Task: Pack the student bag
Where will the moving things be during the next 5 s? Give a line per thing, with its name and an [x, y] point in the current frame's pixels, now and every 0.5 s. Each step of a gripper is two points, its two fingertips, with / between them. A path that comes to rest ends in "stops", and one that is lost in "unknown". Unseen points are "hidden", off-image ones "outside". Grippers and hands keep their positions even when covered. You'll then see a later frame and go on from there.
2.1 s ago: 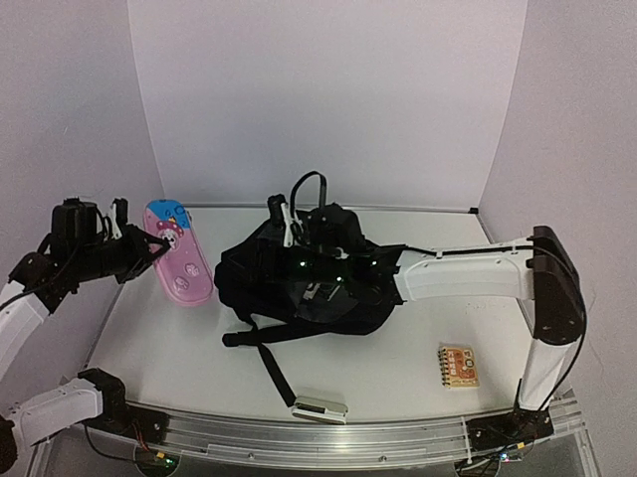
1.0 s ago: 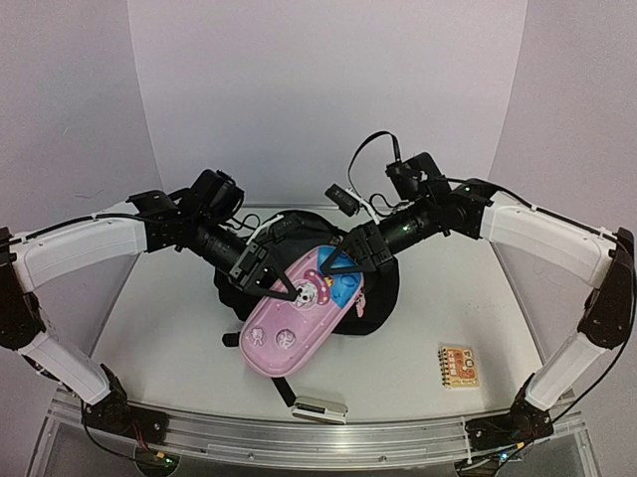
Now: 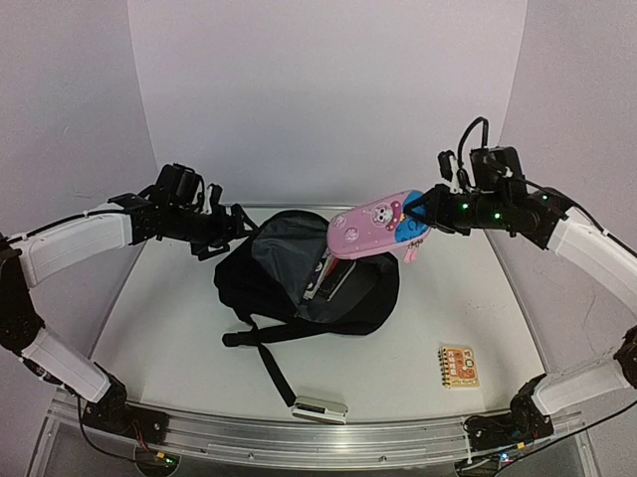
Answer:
pink pencil case: [379, 226] [381, 245] [366, 256] [331, 268] [288, 268] [279, 268] [272, 268] hidden hidden hidden hidden
left gripper: [258, 230]/[229, 248] [266, 243]/[256, 249] [272, 214]/[271, 218] [274, 214]/[273, 218] [281, 211]/[279, 215] [276, 214]/[274, 218] [270, 218]/[268, 222] [275, 228]/[272, 233] [293, 245]/[290, 250] [312, 263]/[308, 268] [338, 299]/[331, 303]
right gripper: [403, 210]/[408, 207] [406, 233]/[411, 229] [393, 244]/[398, 241] [356, 256]/[361, 252] [310, 260]/[315, 256] [316, 243]/[324, 252] [326, 225]/[337, 247] [351, 226]/[362, 247] [364, 249]/[372, 263] [378, 273]/[382, 279] [382, 261]/[392, 270]

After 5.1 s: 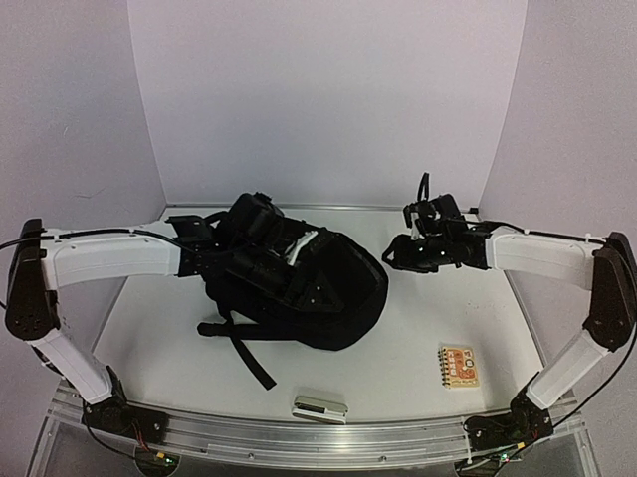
black backpack: [294, 284] [294, 284] [294, 284] [294, 284] [293, 284] [292, 284] [289, 287] [285, 289] [283, 291] stops
left gripper: [343, 307]/[335, 311] [228, 241]/[202, 268] [212, 265]/[194, 297] [217, 272]/[205, 298] [218, 279]/[213, 290] [217, 278]/[214, 284] [213, 265]/[209, 271] [208, 252]/[205, 258] [223, 247]/[219, 253] [274, 252]/[268, 259] [318, 257]/[311, 265]
right gripper: [382, 257]/[394, 267] [356, 234]/[375, 242] [348, 239]/[361, 249] [343, 241]/[355, 251] [337, 242]/[346, 251] [338, 250]/[343, 256] [352, 266]/[357, 271] [366, 281]/[370, 286] [372, 291]/[378, 296] [368, 298]/[380, 303] [365, 304]/[380, 310]

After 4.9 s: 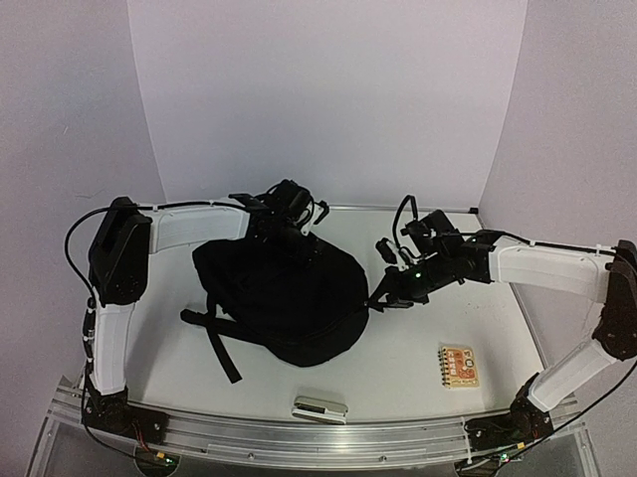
left gripper: [318, 256]/[312, 264] [315, 260]/[308, 266] [315, 259]/[308, 265] [335, 269]/[321, 277] [361, 303]/[344, 312] [359, 316]/[343, 323] [357, 322]/[341, 327] [356, 323]/[340, 328] [354, 324]/[340, 330] [338, 319]/[328, 325] [342, 300]/[334, 305]
right gripper: [365, 303]/[381, 309] [361, 307]/[373, 314] [358, 308]/[367, 314] [377, 277]/[394, 283] [385, 276]/[404, 283] [381, 285]/[399, 291] [376, 288]/[395, 294] [364, 295]/[379, 304] [361, 297]/[369, 303] [359, 278]/[365, 284] [358, 247]/[370, 261]

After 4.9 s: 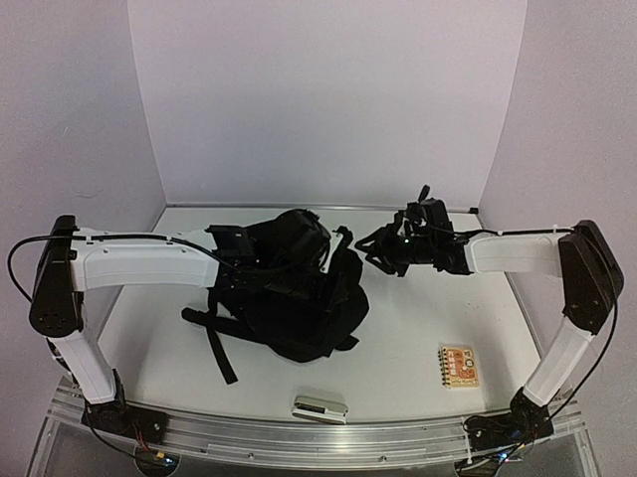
black backpack: [285, 291] [286, 285] [286, 285] [286, 285] [289, 284] [289, 282] [290, 282] [296, 285] stops
left gripper: [336, 306]/[328, 311] [363, 278]/[355, 282] [366, 279]/[358, 283] [366, 280]/[358, 284] [341, 295]/[333, 298] [325, 294]/[317, 298] [323, 292]/[315, 296] [355, 286]/[348, 290] [384, 280]/[378, 283] [350, 295]/[342, 298] [330, 295]/[322, 299]
right gripper: [354, 245]/[366, 258] [372, 254]/[386, 270] [372, 266]/[383, 281] [367, 275]/[372, 280] [372, 269]/[376, 274] [370, 261]/[374, 266] [369, 257]/[373, 262] [379, 265]/[383, 274] [387, 274]/[391, 285] [384, 273]/[387, 278] [378, 268]/[381, 274]

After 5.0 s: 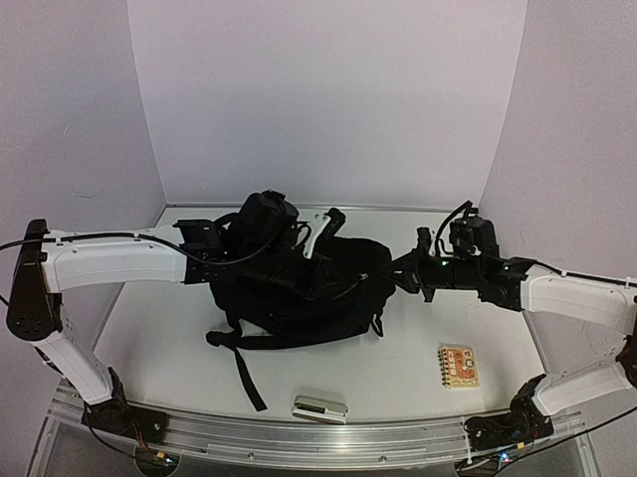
left gripper: [328, 296]/[320, 300] [348, 286]/[338, 290] [367, 276]/[355, 281] [376, 271]/[363, 276] [376, 274]/[364, 278] [365, 280]/[354, 284] [356, 288]/[344, 292] [370, 296]/[353, 302] [368, 299]/[353, 306] [366, 304]/[350, 312] [357, 317]/[338, 326]
right gripper: [377, 268]/[380, 273] [385, 270]/[394, 278] [393, 272]/[408, 282] [389, 288]/[400, 301] [379, 304]/[385, 315] [378, 310]/[384, 318] [382, 304]/[387, 312] [392, 272]/[396, 280] [393, 268]/[396, 275] [395, 263]/[398, 268] [403, 251]/[407, 256]

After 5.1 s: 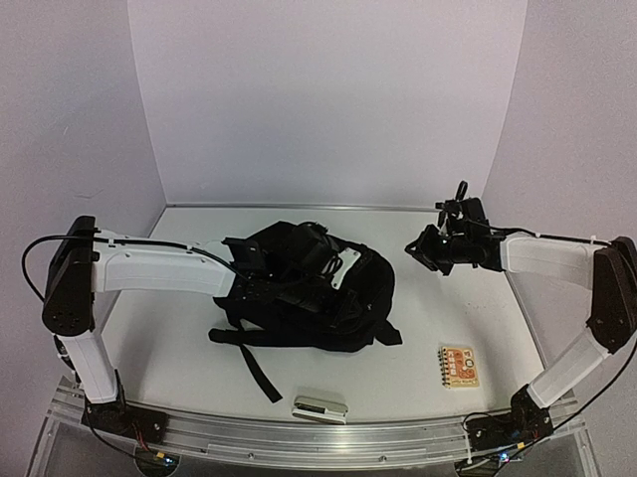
black backpack: [304, 290] [304, 290] [304, 290] [306, 288] [315, 285] [324, 285] [329, 283] [334, 282] stops
left gripper: [355, 320]/[335, 329] [365, 312]/[347, 320] [367, 313]/[348, 321] [362, 323]/[347, 332] [348, 330]/[339, 336] [330, 333]/[321, 340] [316, 328]/[305, 334] [301, 323]/[288, 329] [291, 304]/[280, 311] [282, 280]/[273, 288] [273, 256]/[267, 265]
right gripper: [405, 248]/[409, 253] [391, 278]/[401, 293] [375, 298]/[383, 309] [384, 292]/[389, 299] [392, 283]/[397, 288] [405, 275]/[409, 280] [411, 267]/[415, 272] [417, 259]/[421, 264] [417, 264]/[421, 271] [415, 274]/[420, 282] [414, 283]/[419, 293]

